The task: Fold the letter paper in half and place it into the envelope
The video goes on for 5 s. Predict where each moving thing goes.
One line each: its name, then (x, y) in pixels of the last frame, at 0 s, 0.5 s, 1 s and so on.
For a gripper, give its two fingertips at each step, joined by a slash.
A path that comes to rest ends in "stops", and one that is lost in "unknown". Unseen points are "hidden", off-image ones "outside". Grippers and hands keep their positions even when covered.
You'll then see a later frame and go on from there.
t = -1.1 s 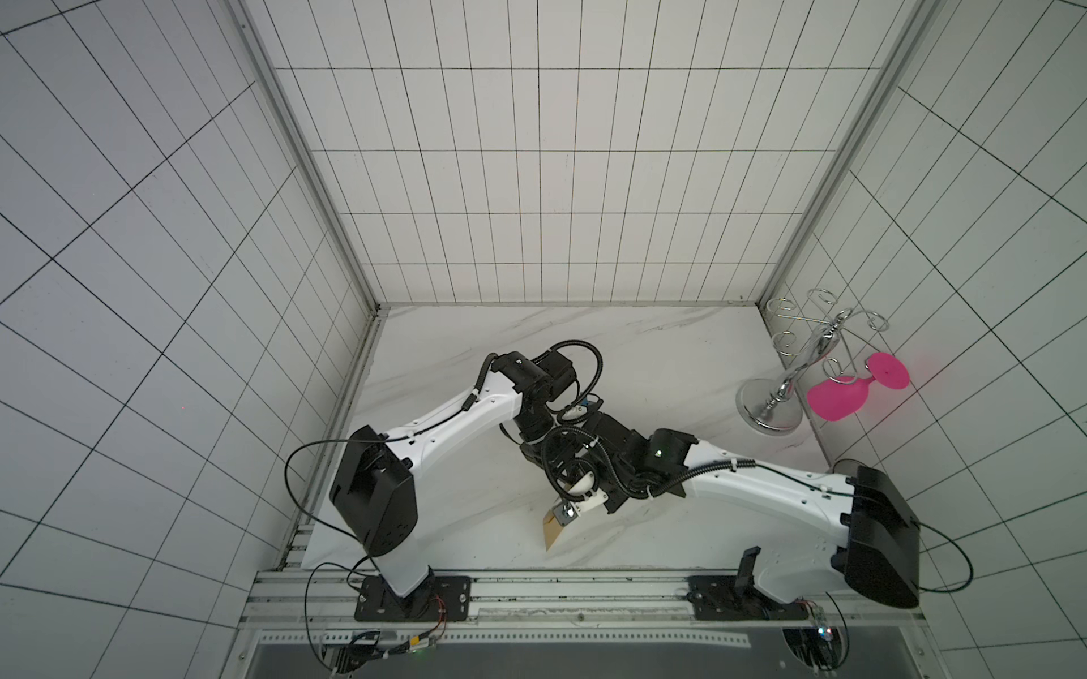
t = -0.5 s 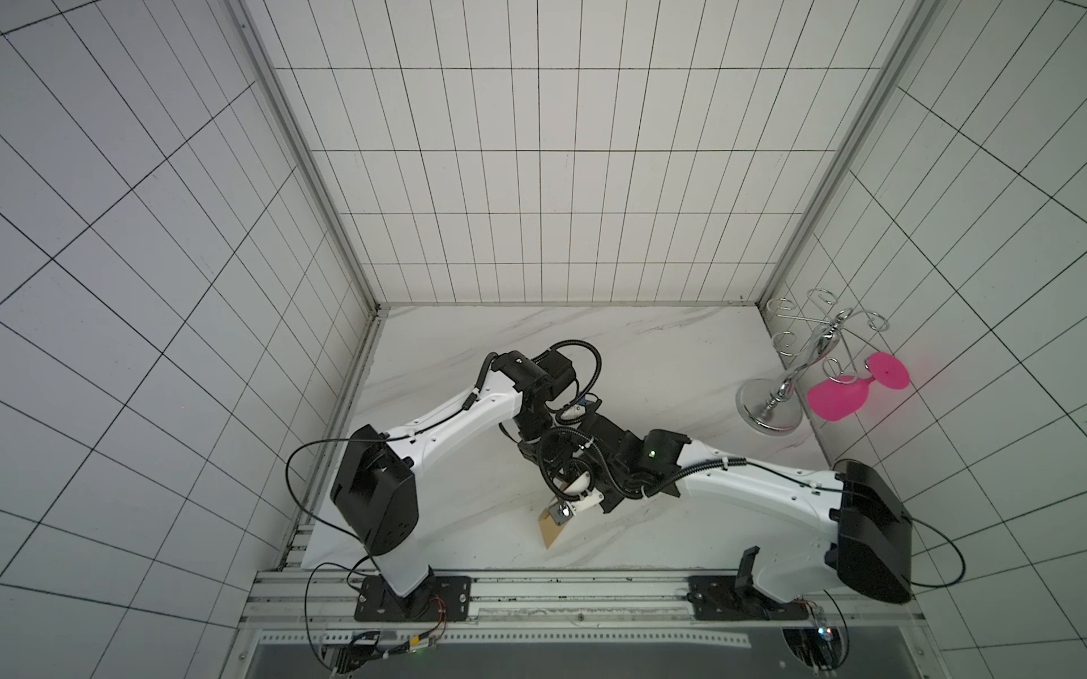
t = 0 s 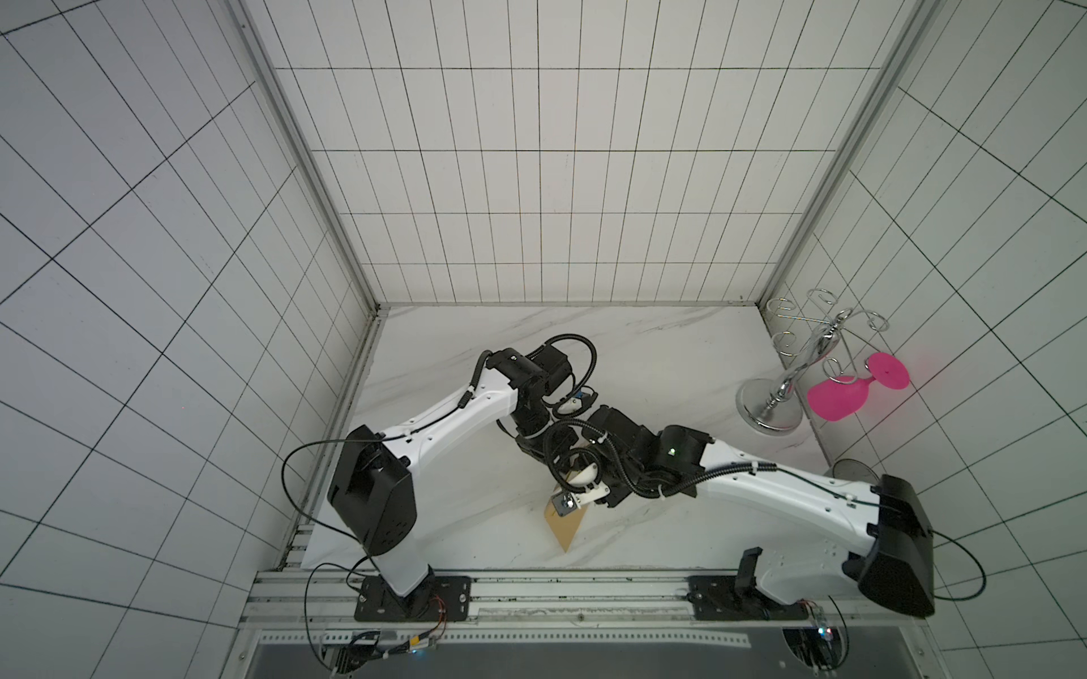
brown paper envelope: (579, 491) (577, 484) (581, 464) (581, 470) (575, 473) (574, 474) (574, 470) (574, 465) (564, 457) (558, 446) (545, 433)
robot's left gripper: (568, 472)/(568, 472) (563, 465)/(563, 466) (558, 448)/(559, 449) (562, 460)/(563, 461) (563, 467)/(577, 472) (566, 473)/(584, 477) (565, 472)/(583, 475) (565, 472)/(582, 474) (556, 464)/(573, 463) (550, 454)/(567, 454) (531, 434)/(548, 433)
robot's right gripper: (584, 486)/(573, 466) (606, 458)/(606, 457) (622, 462)/(623, 461) (603, 479)/(604, 478) (597, 480)/(598, 479) (597, 480)/(598, 480) (598, 479)/(599, 479) (597, 458)/(599, 458) (598, 458)/(599, 458) (585, 466)/(585, 466) (582, 466)/(583, 466)

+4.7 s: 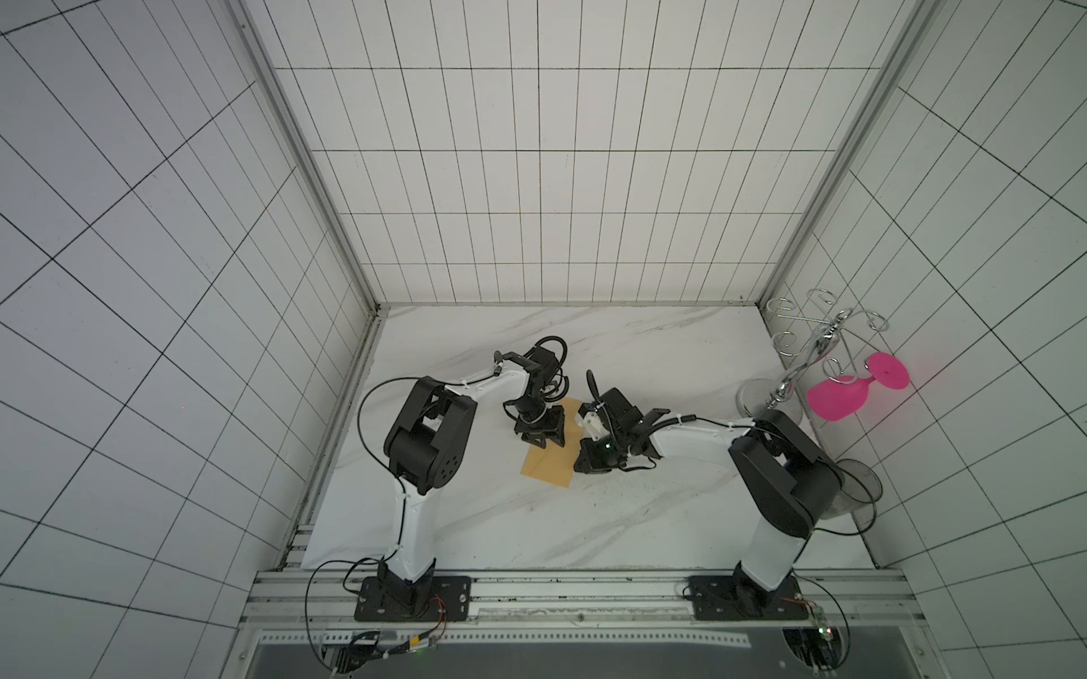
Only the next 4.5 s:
brown paper envelope: (557, 441) (540, 429) stops
robot's left gripper: (545, 446)/(562, 445) (529, 433)/(548, 432) (522, 424)/(543, 424) (519, 389)/(542, 389) (444, 400)/(469, 386) (405, 385)/(437, 375) (402, 402)/(440, 391) (406, 384)/(445, 374) stops
robot's right gripper: (578, 470)/(579, 470) (593, 461)/(597, 460) (602, 425)/(624, 425) (638, 401)/(666, 405) (685, 407)/(718, 418) (697, 407)/(736, 412) (687, 392)/(727, 393) stops

